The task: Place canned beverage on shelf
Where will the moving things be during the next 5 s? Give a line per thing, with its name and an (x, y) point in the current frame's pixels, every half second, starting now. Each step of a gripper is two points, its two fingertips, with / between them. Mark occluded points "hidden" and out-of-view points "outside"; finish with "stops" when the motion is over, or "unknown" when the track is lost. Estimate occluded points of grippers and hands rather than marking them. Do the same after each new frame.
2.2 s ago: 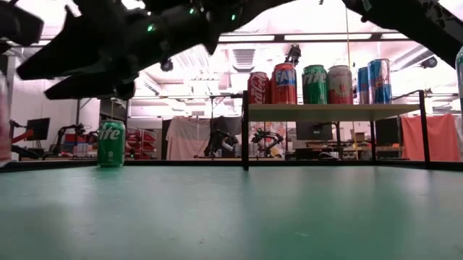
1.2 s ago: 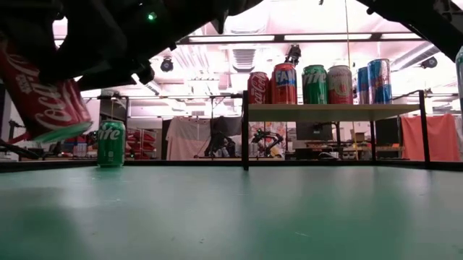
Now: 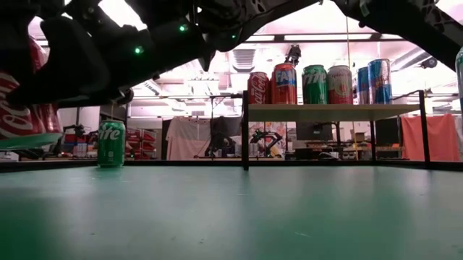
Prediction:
red Coca-Cola can: (24, 94) (27, 106) (36, 124) (49, 128) (50, 130) (49, 131) (70, 128) (153, 96) (213, 34) (265, 19) (280, 52)
robot's left gripper: (28, 92)/(42, 82) (34, 104)/(48, 94) (30, 94)/(41, 83) (28, 80)/(27, 66) outside (6, 76)/outside (15, 73)/outside (62, 39)/(44, 3) (121, 10)/outside (168, 30)/(165, 26) (204, 34)/(200, 35)
robot's right gripper: (23, 88)/(51, 95) (27, 98)/(57, 107) (33, 108)/(62, 116) (66, 144)/(92, 148) (52, 94)/(83, 109) (39, 71)/(71, 90) (56, 79)/(80, 93) (136, 42)/(142, 58) outside/(213, 10) outside (275, 30)/(285, 40)

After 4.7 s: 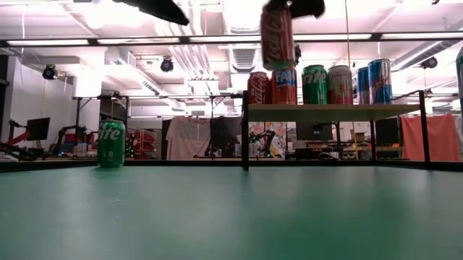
red Coca-Cola can: (278, 38) (281, 61) (278, 68) (279, 71) (276, 74) (269, 78) (268, 78) (268, 78) (268, 78) (267, 78) (262, 79)
robot's left gripper: (187, 23)/(183, 20) (211, 48)/(207, 52) (195, 69)/(195, 67) (195, 51)/(196, 45) (193, 55)/(195, 50) (196, 44)/(199, 40) stops
robot's right gripper: (268, 8)/(276, 20) (271, 34)/(283, 45) (268, 43)/(282, 53) (269, 41)/(283, 50) (265, 57)/(282, 65) (256, 59)/(273, 66) (257, 56)/(277, 63) (257, 33)/(274, 43) (281, 45)/(284, 46) (283, 60)/(283, 60) (274, 59)/(275, 59)

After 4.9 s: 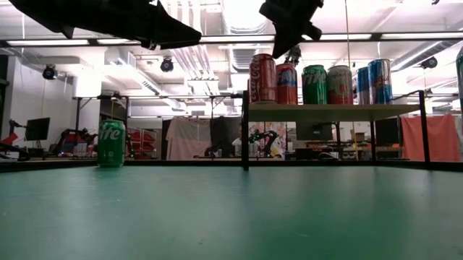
robot's right gripper: (275, 58)/(275, 58) (274, 68)/(274, 68) (269, 50)/(270, 50) (247, 48)/(247, 48) (251, 57)/(251, 57) (250, 56)/(250, 56) (251, 57)/(251, 57) (248, 56)/(249, 56) (255, 41)/(255, 41) (267, 56)/(267, 56) (270, 59)/(270, 59)

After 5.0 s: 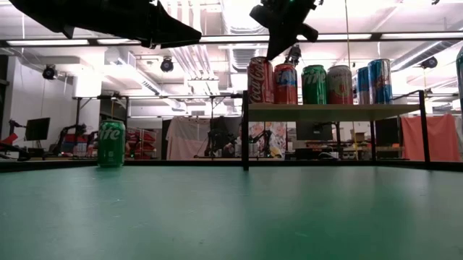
robot's right gripper: (270, 59)/(270, 59) (269, 59)/(269, 59) (268, 63)/(268, 63) (265, 64)/(265, 64) (262, 62)/(262, 63) (261, 62)/(261, 62) (259, 61)/(259, 61) (261, 64)/(261, 64) (259, 64)/(260, 64) (258, 67)/(258, 67) (258, 68)/(259, 68)

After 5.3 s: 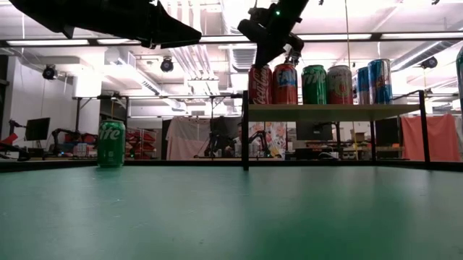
robot's left gripper: (197, 40)/(200, 37) (197, 40)/(200, 37) (197, 40)/(200, 38) (197, 40)/(200, 38) (197, 32)/(202, 22) (197, 30)/(202, 12) (197, 26)/(202, 3) stops
robot's right gripper: (258, 68)/(258, 68) (259, 69)/(259, 69) (257, 65)/(257, 65) (251, 13)/(251, 13) outside (346, 0)/(346, 0) outside outside outside outside outside

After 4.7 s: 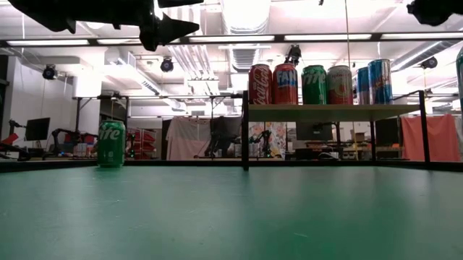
pink and white Spindrift can: hidden hidden (430, 56) (365, 47) (293, 54) (268, 53) (261, 40) (261, 36) (258, 16) (254, 13) (250, 10)
robot's left gripper: (197, 26)/(202, 1) (197, 26)/(202, 1) (197, 26)/(202, 1) (197, 24)/outside (212, 20)/outside (226, 41)/(229, 32) (253, 60)/(268, 58) (260, 63)/(272, 60) (266, 37)/(273, 26) (261, 20)/(269, 3) (260, 20)/(268, 1)
robot's right gripper: outside outside outside (348, 16)/(367, 32) (284, 44)/(291, 55) (260, 30)/(277, 41) (257, 23)/(275, 36) (254, 21)/(275, 36) outside outside outside

